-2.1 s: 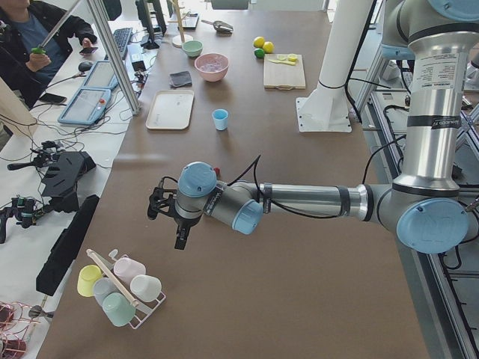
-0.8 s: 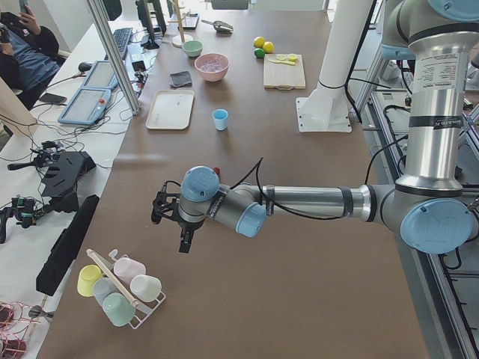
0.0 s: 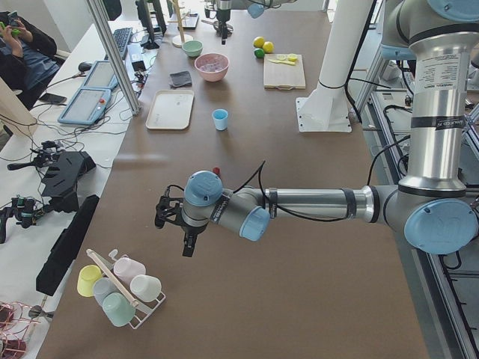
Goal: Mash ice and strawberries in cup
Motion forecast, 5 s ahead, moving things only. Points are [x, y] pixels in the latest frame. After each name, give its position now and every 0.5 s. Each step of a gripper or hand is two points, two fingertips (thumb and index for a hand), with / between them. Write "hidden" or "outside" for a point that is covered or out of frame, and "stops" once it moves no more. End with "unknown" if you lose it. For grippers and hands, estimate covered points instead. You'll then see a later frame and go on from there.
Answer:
clear ice cube: [218, 70] [218, 70] [218, 70] [218, 70] [218, 70] [218, 70] [216, 70] [210, 70] [211, 81] [214, 96] [217, 111]
robot's right gripper: [223, 47]/[221, 39] [221, 66]/[221, 58] [219, 70]/[220, 64] [218, 71]/[219, 66] [218, 73]/[218, 68] [218, 74]/[219, 70] [216, 71]/[216, 69] [209, 67]/[210, 65] [207, 86]/[208, 84] [212, 102]/[212, 100] [216, 112]/[217, 110]

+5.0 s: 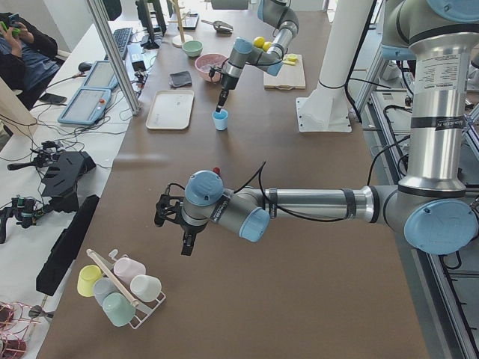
clear ice cube: [209, 68] [209, 68] [209, 68] [209, 68] [209, 68] [209, 68] [209, 68] [209, 68] [209, 69] [211, 75] [213, 81]
robot's right gripper: [217, 112]/[217, 110] [215, 111]/[217, 106] [210, 91]/[209, 85] [209, 65]/[205, 58] [209, 66]/[205, 58] [210, 70]/[205, 62] [209, 70]/[205, 64] [209, 69]/[206, 66] [208, 69]/[206, 66] [206, 64]/[204, 61] [208, 71]/[207, 69]

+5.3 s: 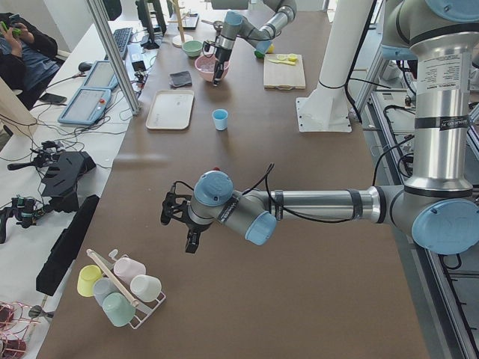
clear ice cube: [215, 85] [221, 99] [222, 106] [220, 108] [219, 109] hidden hidden hidden hidden hidden hidden
robot's left gripper: [189, 246]/[194, 220] [188, 245]/[194, 219] [188, 244]/[194, 218] [188, 244]/[193, 218] [188, 244]/[193, 218] [188, 245]/[194, 219] [194, 249]/[199, 223] stops
robot's right gripper: [213, 84]/[213, 81] [222, 101]/[222, 99] [221, 108]/[221, 105] [219, 109]/[220, 106] [218, 108]/[219, 103] [213, 96]/[214, 90] [203, 73]/[204, 67] [196, 63]/[197, 56] [194, 65]/[195, 60] [195, 67]/[196, 63] [199, 66]/[200, 62]

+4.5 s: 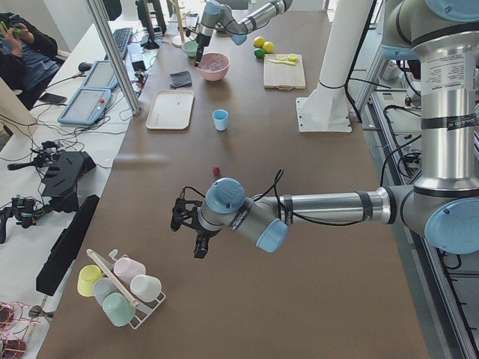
hand on the left: [8, 31]/[13, 28] [9, 32]/[14, 29] [10, 33]/[14, 30] [14, 33]/[18, 33] [20, 33]/[26, 39] outside outside outside outside outside outside
hand on the right: [13, 29]/[16, 23] [14, 29]/[16, 23] [15, 30]/[16, 24] [19, 27]/[23, 23] [29, 22]/[36, 22] [28, 21]/[37, 21] [20, 24]/[28, 21] [11, 27]/[18, 21] [8, 28]/[15, 22] stops
robot's right gripper: [195, 67]/[196, 63] [199, 66]/[200, 62] [203, 68]/[204, 65] [205, 71]/[205, 67] [206, 71]/[206, 68] [204, 68]/[204, 68] [203, 66]/[203, 65] [203, 68]/[203, 65] [203, 69]/[203, 65] [202, 69]/[203, 67] [200, 65]/[200, 63]

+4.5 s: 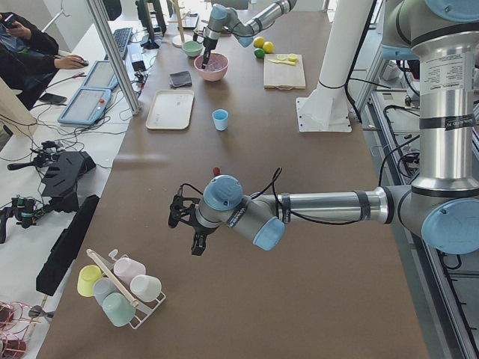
clear ice cube: [204, 69] [204, 72] [205, 75] [213, 85] [227, 102] [224, 104] [220, 107] hidden hidden hidden hidden
hand on the right: [7, 29]/[14, 22] [7, 30]/[14, 23] [7, 31]/[13, 23] [17, 25]/[23, 18] [37, 13]/[44, 9] [38, 12]/[45, 8] [39, 11]/[46, 6] [39, 11]/[46, 6] [39, 11]/[46, 5] [35, 11]/[42, 5] [33, 11]/[40, 6]
robot's right gripper: [202, 69]/[203, 67] [200, 65]/[201, 63] [200, 64]/[201, 63] [213, 86]/[215, 85] [228, 101]/[229, 99] [222, 106]/[224, 104] [219, 106]/[221, 105] [219, 106]/[222, 104] [216, 94]/[220, 90] [219, 80]/[220, 75] [217, 70]/[218, 64]

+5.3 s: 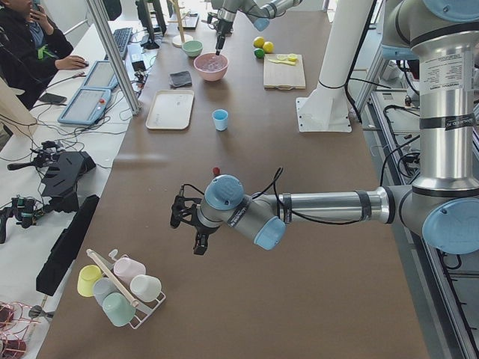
hand on the left: [79, 67]/[85, 61] [86, 56]/[92, 50] [93, 45]/[99, 39] [96, 45]/[102, 38] [90, 55]/[96, 48] [79, 68]/[85, 62] [89, 60]/[95, 54] [99, 51]/[106, 45] [110, 43]/[117, 37] [98, 45]/[105, 38] [83, 61]/[90, 54]
robot's left gripper: [196, 248]/[201, 222] [196, 247]/[200, 221] [196, 243]/[199, 217] [197, 227]/[200, 204] [196, 207]/[200, 187] [198, 202]/[202, 183] [199, 197]/[202, 178] [201, 198]/[203, 178] [204, 191]/[206, 172] [211, 184]/[213, 167] [214, 179]/[216, 162]
robot's right gripper: [216, 57]/[216, 52] [221, 27]/[219, 23] [232, 7]/[229, 4] stops

